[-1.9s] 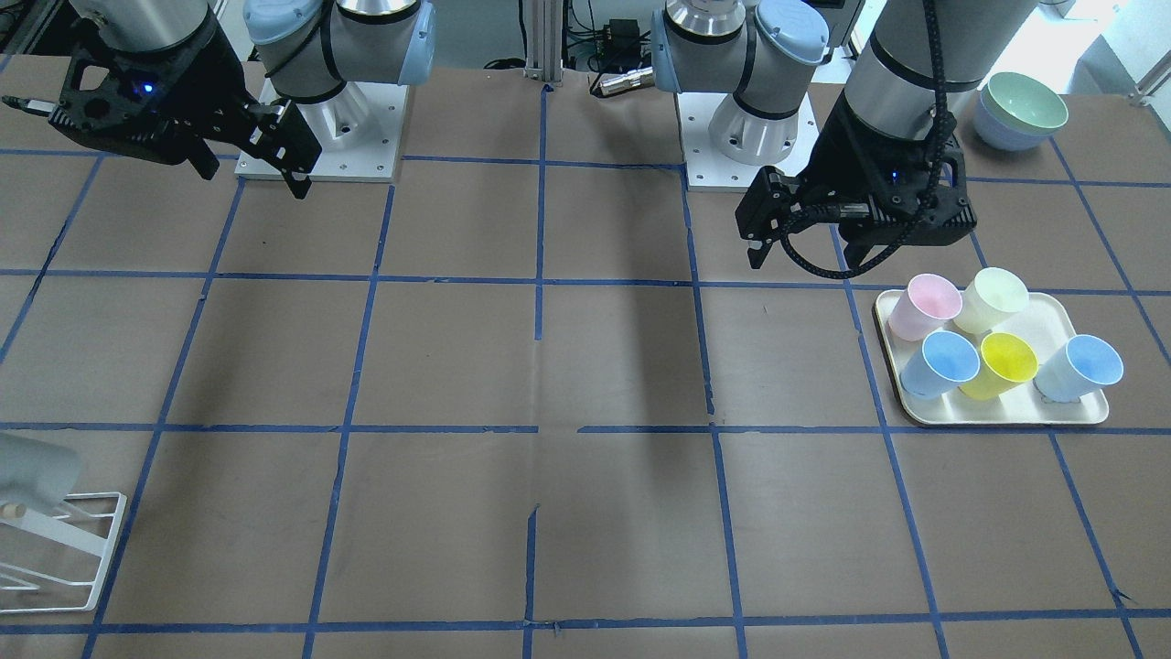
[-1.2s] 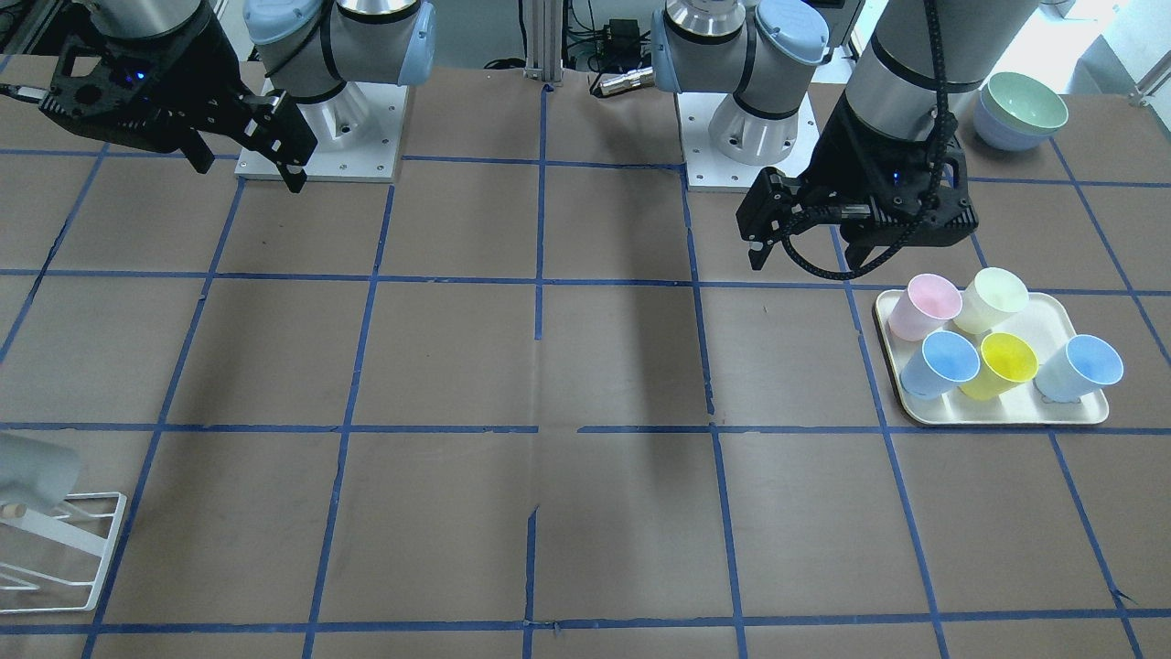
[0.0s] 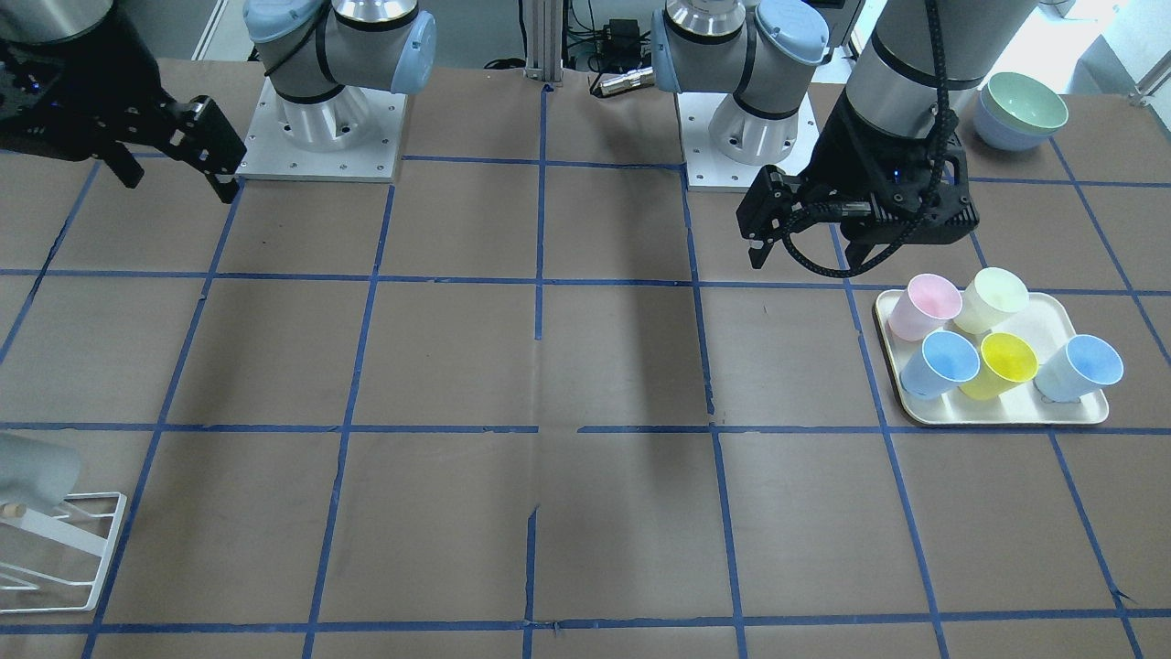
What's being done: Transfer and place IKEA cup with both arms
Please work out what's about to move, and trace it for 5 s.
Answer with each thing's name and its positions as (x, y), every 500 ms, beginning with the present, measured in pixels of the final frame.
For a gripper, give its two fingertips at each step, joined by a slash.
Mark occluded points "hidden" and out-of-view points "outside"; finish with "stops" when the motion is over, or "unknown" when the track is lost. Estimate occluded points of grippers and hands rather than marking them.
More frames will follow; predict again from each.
robot's right gripper: (225, 198)/(137, 184) (124, 224)/(25, 227) (64, 269)/outside (28, 322)/outside (19, 378)/outside (25, 406)/outside (37, 417)/outside (46, 426)/outside (41, 434)/outside (48, 437)/outside (42, 442)/outside

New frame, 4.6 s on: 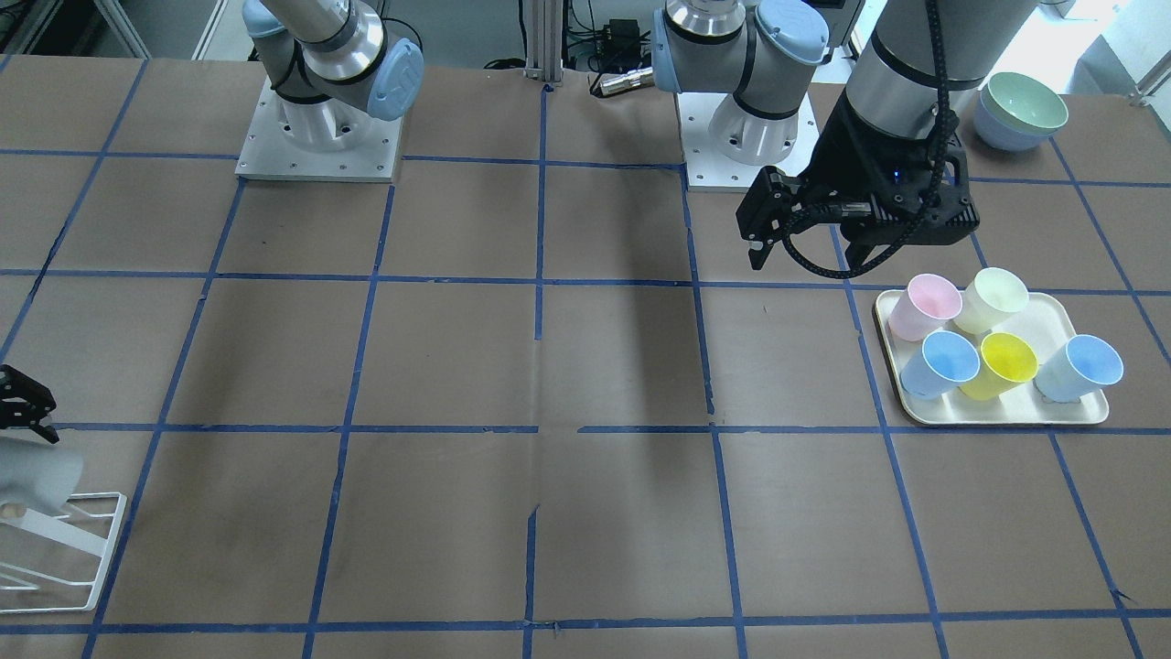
pale grey plastic cup: (33, 472) (31, 474) (29, 475) (26, 476) (21, 476) (16, 466) (12, 456) (20, 433) (46, 392) (71, 352) (202, 307)
robot's left gripper: (845, 264)/(758, 264) (845, 264)/(758, 264) (846, 265)/(758, 265) (846, 265)/(758, 265) (845, 265)/(758, 265) (845, 264)/(758, 264) (845, 267)/(756, 263) (857, 262)/(768, 256) (867, 256)/(790, 251) (855, 259)/(796, 250) (791, 278)/(755, 255)
robot's right gripper: (49, 436)/outside (39, 441)/outside (33, 443)/outside (30, 447)/outside (24, 449)/outside (5, 450)/outside (11, 427)/outside outside outside (50, 310)/outside (283, 296)/(227, 334)

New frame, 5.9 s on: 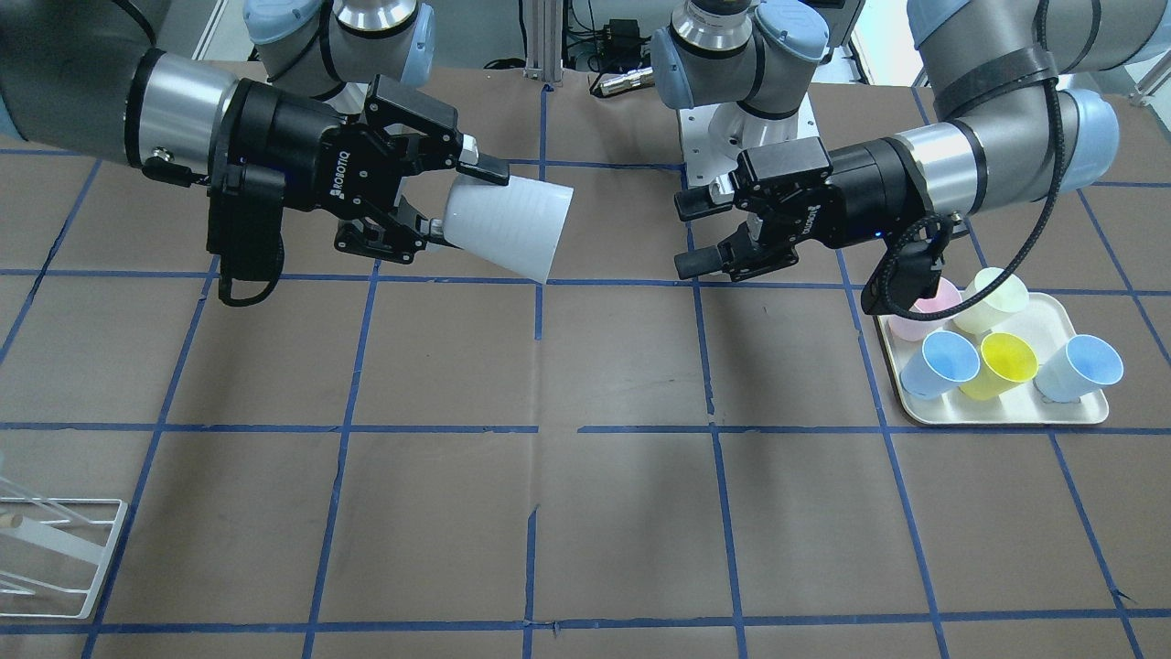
pale grey plastic cup: (509, 225) (524, 218) (537, 210) (545, 208) (552, 207) (562, 206) (572, 206) (601, 215) (751, 249) (900, 284) (1036, 311)
robot's left gripper: (673, 266)/(672, 211) (623, 230)/(620, 156) (609, 216)/(606, 133) (576, 206)/(568, 127) (569, 194)/(563, 150) (568, 182)/(566, 171) (568, 180)/(567, 176) (573, 192)/(571, 188) (676, 297)/(673, 295) (868, 323)/(865, 323) (1022, 298)/(1019, 297)
robot's right gripper: (504, 178)/(478, 237) (520, 171)/(509, 227) (526, 166)/(515, 222) (540, 159)/(529, 216) (543, 159)/(532, 216) (544, 160)/(533, 214) (538, 159)/(527, 219) (466, 183)/(460, 252) (385, 235)/(359, 277) (336, 231)/(279, 241) (331, 196)/(251, 183)

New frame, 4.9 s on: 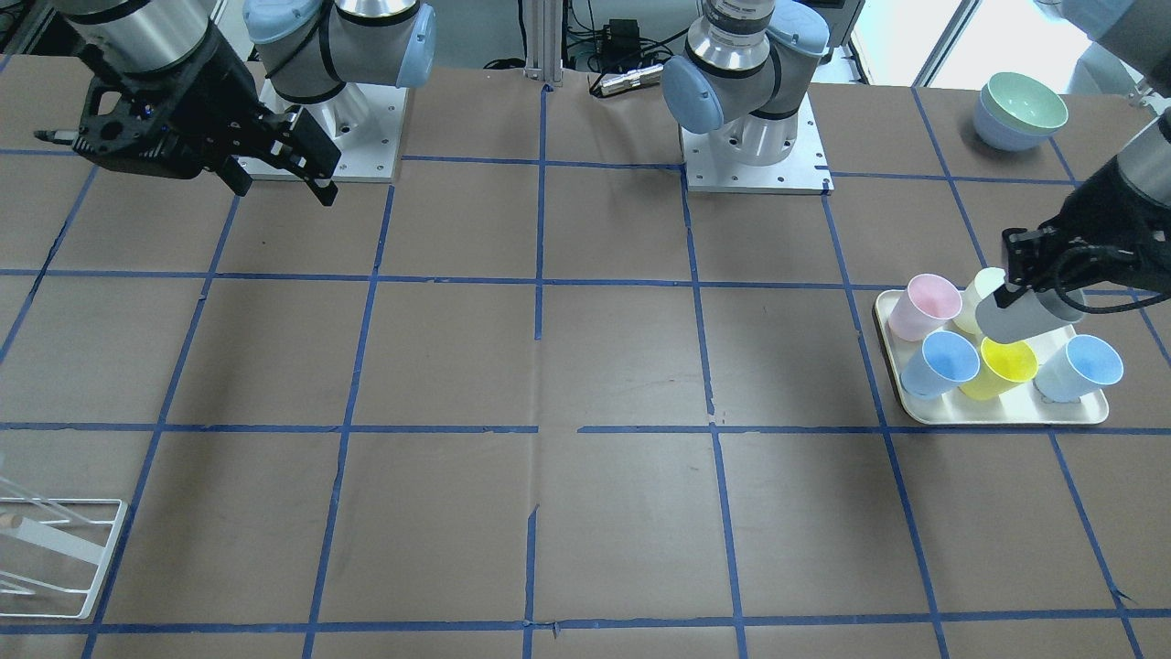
pale grey plastic cup: (1025, 313) (1097, 301) (1083, 309) (1060, 318) (1042, 324) (1048, 313) (1050, 306) stops
robot's left gripper: (1002, 303)/(998, 303) (1082, 289)/(1079, 288) (1072, 289)/(1070, 289) (1048, 300)/(1046, 300) (1041, 308)/(1037, 308) (1080, 303)/(1028, 303) (1122, 289)/(1057, 286) (1140, 271)/(1067, 261) (1080, 236)/(999, 227) (955, 207)/(872, 202) (840, 204)/(755, 205)
robot's right gripper: (328, 200)/(250, 190) (343, 194)/(263, 173) (329, 201)/(248, 182) (314, 202)/(233, 183) (312, 197)/(230, 179) stops

